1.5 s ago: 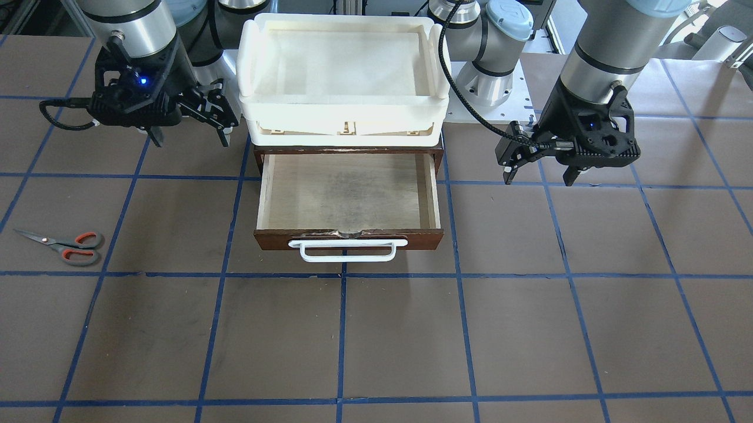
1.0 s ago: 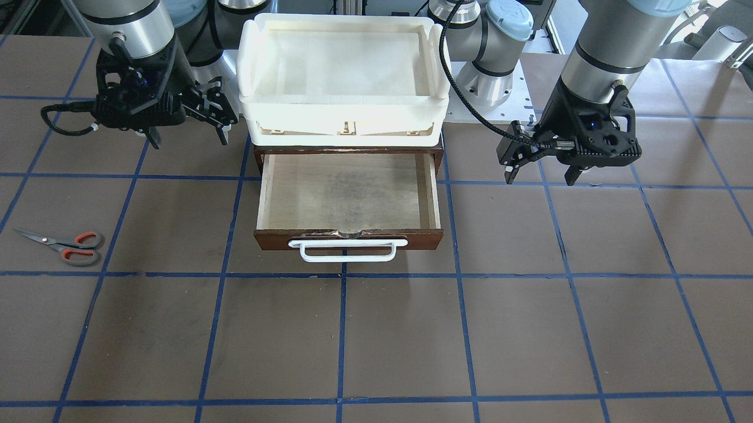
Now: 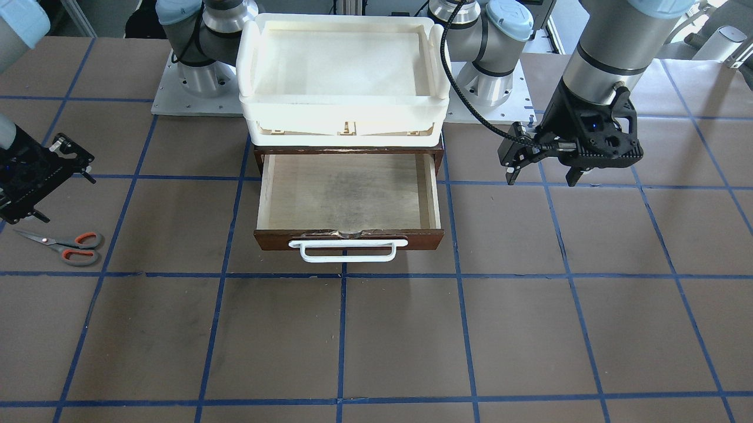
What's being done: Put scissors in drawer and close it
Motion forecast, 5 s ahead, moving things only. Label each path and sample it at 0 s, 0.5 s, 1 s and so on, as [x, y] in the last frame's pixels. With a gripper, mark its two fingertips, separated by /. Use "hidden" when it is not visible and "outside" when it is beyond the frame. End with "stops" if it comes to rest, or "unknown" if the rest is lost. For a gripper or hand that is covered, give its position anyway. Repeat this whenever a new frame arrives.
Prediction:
scissors with orange and grey handles: [64, 246] [64, 246] [64, 246] [64, 246] [63, 246] [58, 248] [39, 247] [21, 246] [32, 242] [90, 232] [199, 214]
robot's right gripper: [99, 183]/[60, 219] [57, 216]/[30, 255] [73, 225]/[52, 262] [80, 229]/[61, 262] [79, 232]/[63, 260] [75, 240]/[68, 252] [63, 241]/[61, 245] [34, 243]/[31, 246] [30, 247]/[26, 252] [117, 239]/[112, 244] [245, 207]/[242, 212]

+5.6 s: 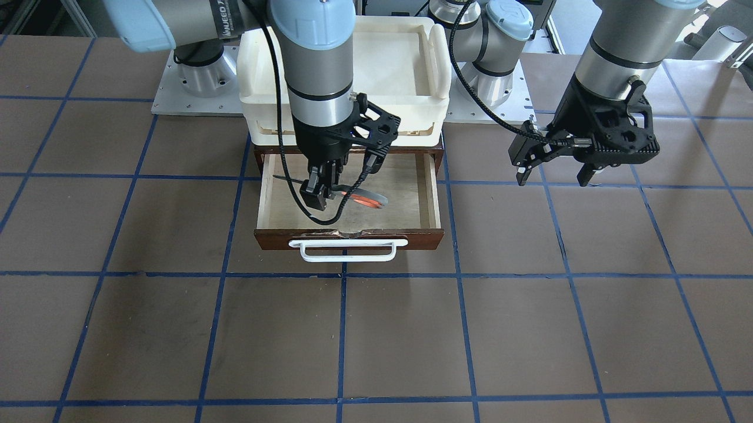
scissors with orange and grey handles: [341, 190] [356, 200] [358, 203] [358, 206] stops
robot's left gripper: [580, 177]/[523, 179] [581, 177]/[524, 179] [580, 177]/[524, 179] [580, 177]/[523, 179] [580, 177]/[523, 179] [581, 177]/[524, 179] [581, 176]/[524, 178] [582, 176]/[525, 178] [583, 174]/[525, 176] [586, 176]/[529, 178] [587, 191]/[531, 192]
robot's right gripper: [337, 196]/[335, 200] [353, 199]/[352, 203] [355, 204]/[354, 208] [355, 203]/[355, 207] [356, 207]/[355, 211] [356, 207]/[355, 211] [356, 199]/[354, 215] [358, 190]/[353, 222] [361, 189]/[354, 224] [288, 185]/[268, 225] [146, 192]/[109, 231]

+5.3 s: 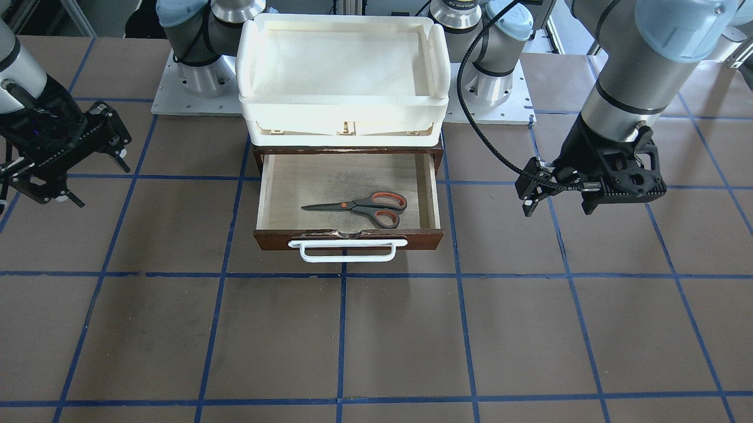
scissors with orange and grey handles: [360, 209] [360, 209] [360, 209] [360, 209] [360, 209] [360, 209] [360, 209] [360, 208] [361, 202] [361, 194] [362, 181]
wooden drawer with white handle: [348, 203] [348, 203] [348, 203] [348, 203] [348, 203] [348, 203] [348, 203] [349, 202] [350, 197] [351, 190] [351, 179]
robot's left gripper: [585, 205]/[529, 209] [547, 243]/[490, 248] [480, 278]/[427, 285] [426, 296]/[379, 306] [410, 284]/[366, 296] [411, 271]/[367, 282] [411, 262]/[366, 274] [411, 250]/[366, 261] [414, 237]/[369, 249] [418, 223]/[372, 235] [419, 210]/[375, 222]
robot's right gripper: [130, 177]/[91, 210] [133, 178]/[82, 191] [161, 172]/[108, 174] [171, 177]/[117, 176] [184, 178]/[125, 172] [188, 178]/[129, 171] stops

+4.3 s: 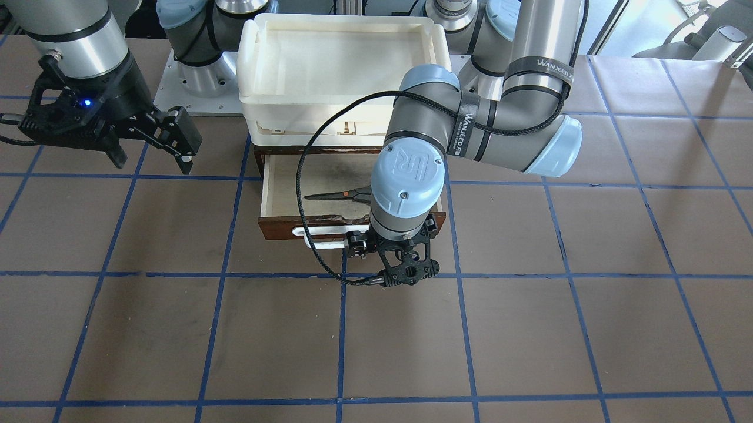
scissors with orange and grey handles: [361, 197] [362, 185] [362, 173] [362, 166] hidden hidden hidden hidden hidden hidden hidden
wooden drawer with white handle: [351, 194] [351, 183] [351, 172] [350, 162] [350, 155] stops
robot's left gripper: [416, 228]/[371, 239] [419, 214]/[374, 226] [418, 202]/[374, 215] [416, 190]/[373, 204] [412, 177]/[370, 191] [414, 170]/[371, 184] [415, 168]/[373, 181] [415, 174]/[372, 188] [430, 223]/[382, 234] [519, 262]/[464, 267] [592, 238]/[532, 244]
robot's right gripper: [190, 178]/[131, 173] [191, 178]/[132, 173] [192, 178]/[134, 173] [193, 177]/[134, 173] [193, 178]/[135, 173] [195, 177]/[137, 172] [193, 176]/[135, 171] [189, 175]/[131, 170] [185, 174]/[126, 168] [184, 165]/[125, 159] [190, 161]/[130, 157]

